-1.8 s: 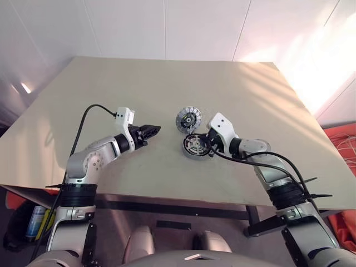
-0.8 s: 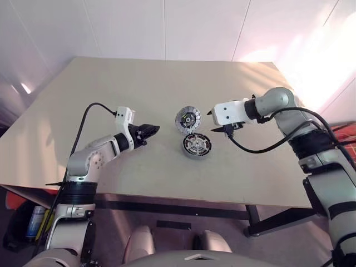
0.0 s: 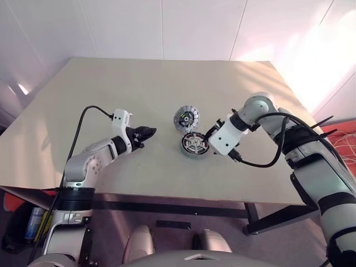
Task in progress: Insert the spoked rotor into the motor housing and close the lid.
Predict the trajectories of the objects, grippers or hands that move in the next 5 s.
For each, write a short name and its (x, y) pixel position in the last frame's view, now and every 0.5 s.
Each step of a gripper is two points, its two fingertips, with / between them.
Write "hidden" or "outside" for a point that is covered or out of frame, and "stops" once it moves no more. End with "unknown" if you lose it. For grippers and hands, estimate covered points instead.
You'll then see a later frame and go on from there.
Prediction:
silver motor housing: (195, 146) (194, 145) (193, 145) (192, 145) (190, 143) (180, 137) (176, 136) (178, 136) (177, 137) (171, 139) (170, 140)
spoked rotor: (195, 143) (194, 143) (193, 142) (192, 143) (190, 142) (181, 135) (176, 133) (178, 133) (177, 134) (171, 136) (170, 137)
round gray motor lid: (186, 118) (185, 118) (184, 118) (182, 120) (181, 118) (182, 111) hidden hidden hidden hidden (189, 121)
left gripper: (156, 129)/(156, 128) (155, 129)/(154, 128) (155, 129)/(154, 127) (155, 129)/(154, 128) (156, 131)/(155, 130) (152, 132)/(151, 131) (140, 132)/(139, 131) (133, 132)/(132, 131) stops
right gripper: (214, 154)/(202, 141) (210, 159)/(198, 147) (204, 159)/(196, 150) (201, 156)/(196, 151) (200, 154)/(195, 148) (185, 147)/(182, 142) (171, 142)/(171, 137) (169, 139)/(169, 135) (169, 139)/(167, 135) (159, 137)/(156, 134) (150, 128)/(149, 122)

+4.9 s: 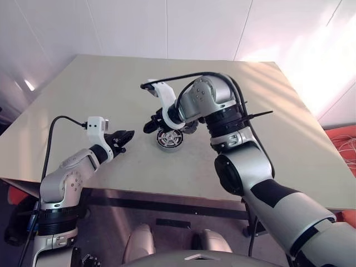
silver motor housing: (170, 140) (173, 139) (170, 140) (170, 139) (169, 139) (168, 140) (168, 139) (168, 139) (166, 139) (170, 141) (177, 145)
spoked rotor: (170, 137) (173, 137) (170, 137) (170, 137) (169, 137) (168, 137) (168, 137) (168, 137) (167, 137) (170, 139) (177, 143)
round gray motor lid: (189, 121) (191, 121) (189, 120) (188, 120) (187, 119) (186, 119) (186, 119) (185, 119) (183, 118) (188, 121) (199, 127)
left gripper: (135, 131)/(133, 130) (139, 130)/(137, 129) (141, 127)/(140, 126) (140, 131)/(139, 130) (140, 131)/(139, 130) (140, 131)/(139, 130) (140, 131)/(139, 130) (141, 131)/(140, 130) (142, 132)/(140, 131) (142, 133)/(141, 132) (143, 134)/(141, 133)
right gripper: (145, 132)/(144, 129) (171, 112)/(169, 93) (182, 150)/(172, 136) (175, 152)/(166, 141) (175, 154)/(166, 142) (176, 156)/(166, 143) (177, 154)/(168, 142) (177, 152)/(169, 142) (173, 151)/(168, 144) (175, 151)/(172, 146) (181, 154)/(179, 149)

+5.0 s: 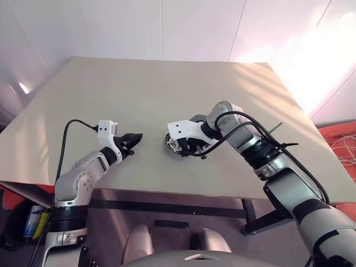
silver motor housing: (177, 145) (170, 144) (165, 143) stops
spoked rotor: (177, 143) (170, 140) (165, 140) (163, 142) (165, 142) (166, 141) (165, 142) (164, 142) hidden hidden hidden
round gray motor lid: (199, 127) (193, 136) hidden (186, 134) (188, 134) (189, 133) (188, 133) (176, 135) (166, 140) stops
left gripper: (143, 134)/(141, 133) (142, 134)/(141, 133) (142, 134)/(140, 133) (142, 133)/(140, 132) (143, 133)/(142, 132) (145, 131)/(139, 130) (145, 132)/(137, 130) (143, 133)/(135, 131) (137, 131)/(130, 129) (132, 129)/(123, 127) (133, 127)/(125, 125)
right gripper: (181, 154)/(179, 149) (169, 153)/(168, 149) (161, 151)/(160, 148) (150, 146)/(149, 143) (172, 116)/(173, 111) (204, 125)/(206, 118) (200, 137)/(203, 130) (177, 132)/(179, 128) (164, 136)/(166, 133) (160, 139)/(162, 136) (163, 129)/(165, 127)

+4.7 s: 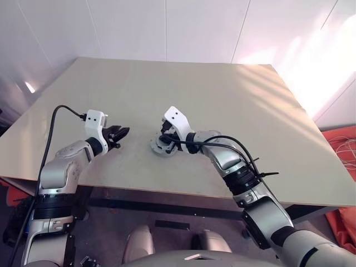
left gripper: (130, 128)/(121, 126) (136, 127)/(127, 125) (137, 127)/(128, 126) (135, 127)/(127, 126) (134, 128)/(126, 126) (133, 128)/(125, 126) (133, 128)/(125, 126) (138, 128)/(130, 126) (151, 130)/(144, 128) (164, 131)/(158, 130) (167, 132)/(162, 131)
right gripper: (159, 139)/(161, 136) (166, 123)/(167, 121) (164, 136)/(172, 120) (159, 145)/(169, 126) (158, 147)/(169, 130) stops

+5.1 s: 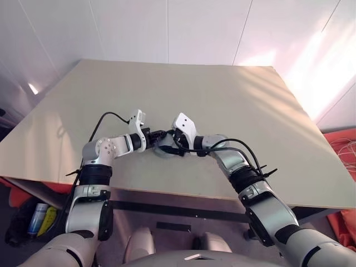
silver motor housing: (166, 146) (166, 146) (166, 147) (166, 147) (167, 147) (165, 147) (164, 145) (163, 144) (162, 142) (159, 142) (157, 142)
round gray motor lid: (166, 143) (166, 143) (167, 144) (166, 144) (167, 144) (166, 143) (165, 142) (163, 142) (162, 139) (159, 139) (157, 139)
left gripper: (167, 132)/(162, 131) (167, 133)/(162, 132) (166, 132)/(161, 131) (164, 132)/(160, 130) (164, 133)/(159, 131) (161, 133)/(156, 132) (159, 133)/(154, 132) (156, 133)/(153, 132) (155, 132)/(151, 131) (154, 131)/(150, 130) (152, 129)/(148, 128)
right gripper: (159, 147)/(166, 131) (162, 148)/(169, 131) (167, 147)/(175, 128) (175, 141)/(184, 124) (185, 140)/(194, 133) (182, 141)/(186, 143) (173, 140)/(178, 145) (163, 139)/(170, 147) (158, 134)/(165, 144) (155, 132)/(163, 144) (153, 133)/(161, 143)

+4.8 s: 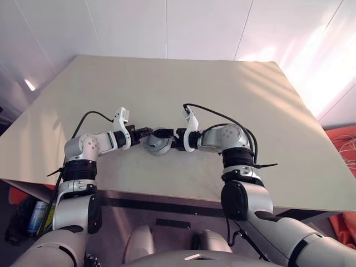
silver motor housing: (158, 142) (156, 141) (162, 129) (163, 114) (158, 112) (152, 110) (148, 111) (149, 110) (150, 109) (151, 106) (152, 105)
round gray motor lid: (158, 140) (157, 139) (162, 126) (163, 111) (158, 110) (152, 108) (148, 108) (149, 107) (150, 105) (151, 102) (152, 101)
left gripper: (153, 130)/(149, 129) (151, 129)/(147, 127) (140, 112)/(138, 113) (132, 102)/(133, 106) (135, 102)/(137, 112) (138, 101)/(141, 117) (136, 98)/(140, 116) (138, 102)/(141, 113) (138, 102)/(142, 112) stops
right gripper: (152, 133)/(161, 144) (154, 134)/(160, 142) (161, 122)/(165, 131) (165, 107)/(168, 117) (159, 105)/(162, 115) (153, 102)/(157, 113) (150, 103)/(155, 114) (150, 102)/(155, 113) (151, 100)/(156, 112) (152, 95)/(157, 108) (153, 94)/(158, 106)

